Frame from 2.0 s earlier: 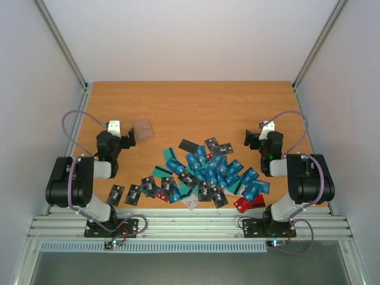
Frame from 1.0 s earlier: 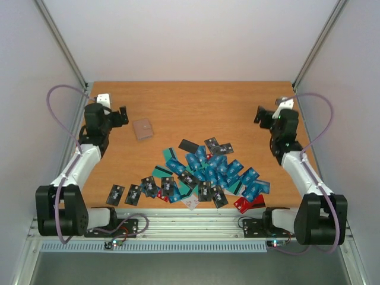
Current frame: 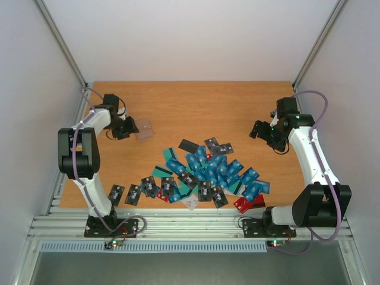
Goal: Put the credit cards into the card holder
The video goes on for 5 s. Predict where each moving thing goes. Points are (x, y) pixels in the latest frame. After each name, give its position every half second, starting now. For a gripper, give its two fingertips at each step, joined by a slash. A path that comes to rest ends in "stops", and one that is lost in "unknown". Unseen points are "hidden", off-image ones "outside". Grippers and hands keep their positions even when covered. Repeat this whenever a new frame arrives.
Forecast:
pink card holder: (142, 129) (143, 128) (145, 129) (153, 127) (171, 122) (181, 118) (194, 112) (198, 112) (199, 113) (200, 114) (200, 116)
robot's left gripper: (130, 135)/(139, 131) (135, 137)/(139, 134) (140, 134)/(141, 133) (145, 131)/(146, 131) (167, 129)/(168, 129) (176, 124)/(177, 124) (186, 119)/(186, 119) (189, 118)/(189, 118) (189, 119)/(189, 118) (190, 115)/(191, 112) (195, 112)/(195, 110)
robot's right gripper: (250, 139)/(270, 141) (249, 138)/(267, 140) (249, 139)/(265, 140) (243, 138)/(257, 141) (233, 132)/(244, 137) (222, 124)/(230, 129) (208, 113)/(214, 118) (201, 99)/(202, 102) (200, 102)/(200, 103) stops

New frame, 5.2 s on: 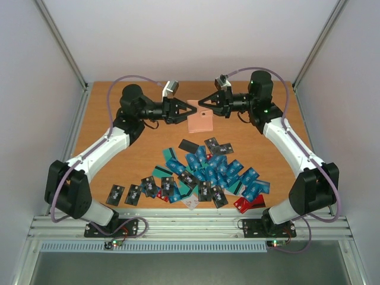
pink card holder: (200, 116) (200, 117) (199, 121) (195, 130) (195, 133) (196, 135) (196, 137) (195, 138) (195, 137) (195, 135) (193, 133)
robot's left gripper: (197, 113)/(196, 111) (197, 115)/(197, 114) (195, 118)/(196, 117) (194, 127)/(194, 127) (194, 131)/(195, 130) (195, 132)/(196, 132) (196, 135)/(197, 134) (196, 136)/(197, 136) (196, 138)/(197, 138) (194, 134)/(194, 134) (194, 132)/(194, 132)
robot's right gripper: (199, 106)/(198, 106) (199, 105)/(200, 106) (213, 121)/(223, 118) (205, 136)/(214, 133) (200, 136)/(207, 134) (198, 137)/(204, 135) (199, 139)/(203, 138) (204, 141)/(204, 141) (212, 142)/(212, 142) (209, 144)/(214, 141) (203, 139)/(206, 138)

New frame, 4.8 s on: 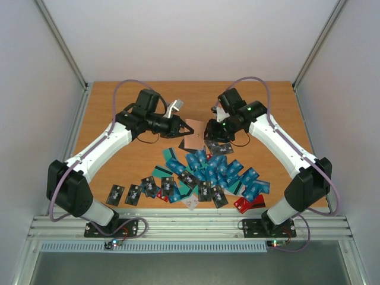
pink card holder: (194, 134) (191, 132) (188, 130) (185, 129) (178, 133) (173, 136) (169, 139) stops
robot's left gripper: (193, 132)/(194, 132) (194, 133)/(194, 132) (189, 129)/(190, 128) (182, 127)/(183, 127) (173, 131)/(177, 128) (157, 136)/(173, 133) (162, 139)/(179, 140) (163, 140)/(179, 144) (159, 138)/(174, 143) (157, 134)/(172, 139) (153, 130)/(166, 133)
robot's right gripper: (203, 140)/(209, 139) (203, 136)/(203, 136) (201, 132)/(202, 132) (194, 130)/(194, 130) (183, 131)/(183, 131) (179, 135)/(179, 135) (178, 136)/(178, 136) (178, 136)/(178, 136) (177, 136)/(178, 136) (179, 138)/(179, 138) (180, 139)/(180, 139)

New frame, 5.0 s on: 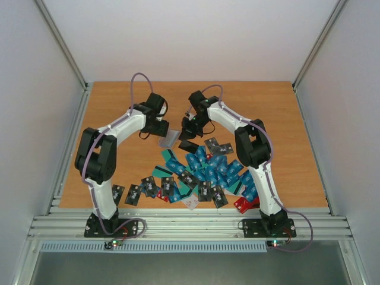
robot's left gripper: (153, 130)/(166, 133) (158, 132)/(159, 132) (162, 135)/(163, 135) (163, 137)/(164, 137) (164, 137)/(164, 137) (165, 138)/(166, 138) (166, 138)/(167, 137) (156, 129)/(164, 125) (167, 135)/(172, 132) (171, 134)/(176, 132) (177, 136)/(183, 134)
robot's right gripper: (180, 139)/(180, 139) (179, 134)/(180, 134) (187, 133)/(189, 134) (186, 128)/(192, 128) (178, 131)/(180, 131) (175, 137)/(176, 137) (170, 138)/(171, 138) (169, 138)/(171, 138) (170, 137)/(172, 137) (176, 128)/(178, 128) (196, 142)/(199, 141)

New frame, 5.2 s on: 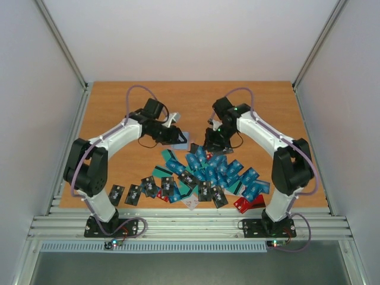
robot's left gripper: (182, 142)/(187, 142) (191, 177)/(197, 178) (205, 187)/(212, 188) (207, 199)/(218, 198) (212, 200)/(223, 197) (213, 200)/(225, 197) (206, 201)/(222, 200) (207, 202)/(221, 201) (210, 201)/(222, 201) (212, 201)/(223, 201) (207, 192)/(220, 193)
robot's right gripper: (203, 151)/(207, 150) (219, 178)/(224, 177) (226, 191)/(230, 192) (227, 196)/(231, 197) (223, 195)/(225, 195) (225, 198)/(226, 198) (221, 200)/(223, 200) (219, 200)/(221, 201) (219, 200)/(221, 201) (217, 199)/(219, 200) (214, 197)/(217, 198)

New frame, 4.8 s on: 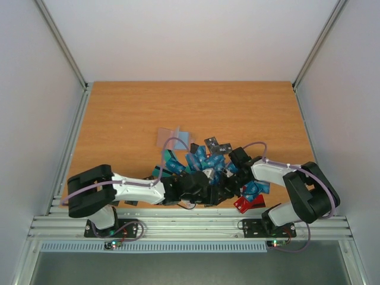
robot's left gripper: (216, 197)/(227, 198) (201, 197)/(215, 198) (201, 200)/(216, 201) (205, 199)/(218, 200) (206, 200)/(218, 201) (212, 196)/(222, 197) (204, 197)/(217, 197) (203, 198)/(218, 198) (204, 197)/(218, 196) (203, 197)/(215, 196) (207, 197)/(217, 197)

